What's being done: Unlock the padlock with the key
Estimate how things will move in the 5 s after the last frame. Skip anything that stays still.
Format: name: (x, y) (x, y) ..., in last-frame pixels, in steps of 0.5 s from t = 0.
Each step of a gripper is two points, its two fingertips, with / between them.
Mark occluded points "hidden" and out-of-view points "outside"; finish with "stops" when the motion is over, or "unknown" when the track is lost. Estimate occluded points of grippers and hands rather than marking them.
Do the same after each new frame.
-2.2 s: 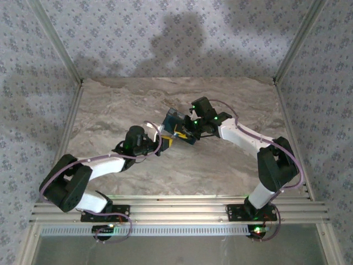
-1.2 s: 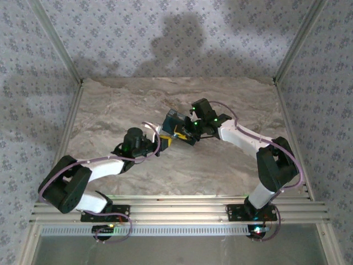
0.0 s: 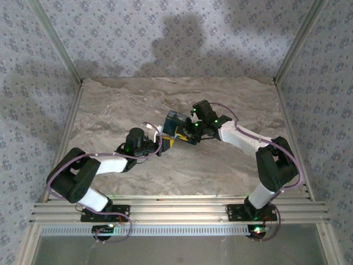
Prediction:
Starry Night tin box: (181, 128) (181, 128) (181, 129) (181, 129) (179, 134) (175, 132) stops
small blue padlock: (176, 137) (177, 137) (177, 138) (177, 139) (175, 148) (172, 151) stops
small silver key: (174, 140) (175, 140) (175, 140) (175, 141) (173, 151) (170, 155) stops
robot's left gripper: (172, 140)/(172, 140) (173, 140)/(173, 140) (174, 141)/(174, 141) (173, 141)/(173, 141) (172, 150)/(172, 150) (169, 155)/(169, 155) (168, 155)/(168, 155) (168, 156)/(168, 156) (169, 157)/(169, 157) (169, 157)/(169, 157) (165, 155)/(169, 156)
robot's right gripper: (176, 134)/(178, 136) (177, 135)/(179, 136) (176, 136)/(178, 137) (176, 136)/(178, 138) (175, 145)/(177, 147) (174, 149)/(182, 153) (172, 145)/(181, 150) (169, 149)/(177, 154) (167, 147)/(175, 152) (170, 147)/(172, 149) (170, 148)/(172, 149)

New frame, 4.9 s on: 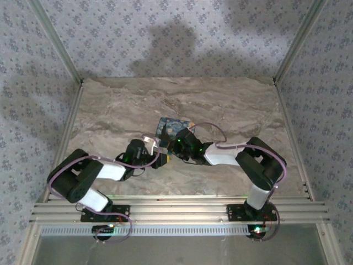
Starry Night tin box: (175, 134) (178, 133) (181, 134) (182, 134) (182, 134) (184, 134) stops
small blue padlock: (169, 153) (172, 151) (175, 151) (176, 151) (177, 151) (178, 152) (179, 152) (180, 152) (180, 152) hidden hidden
small silver key: (168, 157) (170, 154) (172, 154) (174, 154) (175, 155) (176, 155) (178, 155) (179, 155) (178, 156) hidden hidden
robot's left gripper: (167, 157)/(169, 157) (165, 150)/(168, 151) (169, 153)/(172, 153) (171, 155)/(173, 155) (172, 154)/(175, 155) (175, 155)/(175, 155) stops
robot's right gripper: (170, 148)/(172, 149) (173, 146)/(175, 148) (177, 146)/(178, 148) (177, 147)/(179, 149) (177, 146)/(179, 148) (178, 146)/(180, 148) (180, 147)/(181, 149) (180, 148)/(182, 150) (180, 148)/(182, 150) (180, 149)/(182, 150) (178, 147)/(182, 152)

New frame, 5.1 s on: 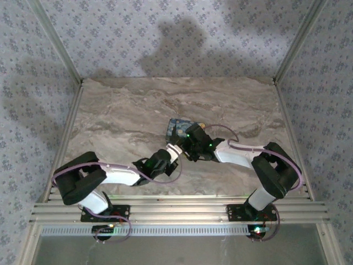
robot's left gripper: (175, 157)/(175, 157) (173, 155)/(173, 155) (173, 155)/(173, 155) (175, 156)/(175, 156) (178, 155)/(178, 155) (179, 155)/(179, 155) (179, 155)/(179, 155) (178, 156)/(179, 156) (171, 153)/(176, 154) (163, 149)/(168, 149) (160, 149)/(166, 149)
robot's right gripper: (177, 147)/(183, 153) (178, 148)/(185, 155) (179, 150)/(185, 157) (176, 150)/(183, 157) (176, 150)/(182, 157) (176, 149)/(182, 156) (179, 150)/(181, 153) (180, 151)/(182, 153) (182, 156)/(185, 157) (184, 156)/(187, 156) (189, 154)/(192, 153)

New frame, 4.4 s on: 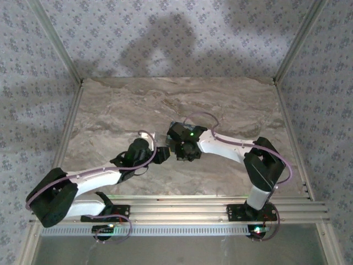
Starry Night tin box: (184, 138) (185, 137) (185, 136) (185, 135) (184, 134) (183, 132) (182, 131) (181, 130) (181, 130) (178, 126) (179, 125)
robot's left gripper: (164, 150)/(169, 150) (160, 149)/(166, 149) (161, 151)/(166, 150) (159, 148)/(163, 146) (154, 145)/(158, 144) (151, 145)/(155, 143) (150, 146)/(154, 144) (150, 146)/(154, 144) (146, 141)/(151, 139) stops
robot's right gripper: (183, 157)/(185, 157) (189, 154)/(192, 153) (187, 151)/(190, 150) (185, 149)/(186, 147) (185, 152)/(185, 150) (179, 147)/(180, 145) (180, 144)/(180, 142) (185, 146)/(185, 143) (185, 145)/(185, 142) (180, 141)/(180, 139) (181, 138)/(182, 136)

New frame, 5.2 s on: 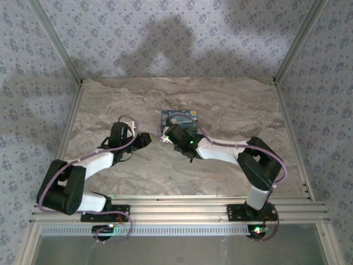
robot's right gripper: (182, 137)/(183, 134) (184, 141)/(184, 138) (179, 140)/(180, 137) (178, 141)/(179, 139) (180, 139)/(180, 136) (184, 142)/(185, 140) (185, 146)/(186, 143) (182, 141)/(183, 139) (183, 142)/(184, 139) (177, 139)/(177, 136) (182, 142)/(182, 139)

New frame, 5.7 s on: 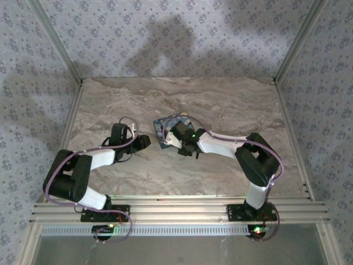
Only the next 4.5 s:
Starry Night tin box: (174, 130) (174, 130) (172, 129) (169, 128) (168, 127) (167, 126) stops
robot's right gripper: (184, 147)/(185, 144) (184, 146)/(185, 143) (182, 144)/(182, 141) (179, 143)/(179, 140) (177, 142)/(177, 139) (175, 139)/(175, 136) (174, 139)/(175, 136) (174, 137)/(174, 134) (173, 132)/(173, 129) (171, 135)/(172, 132)

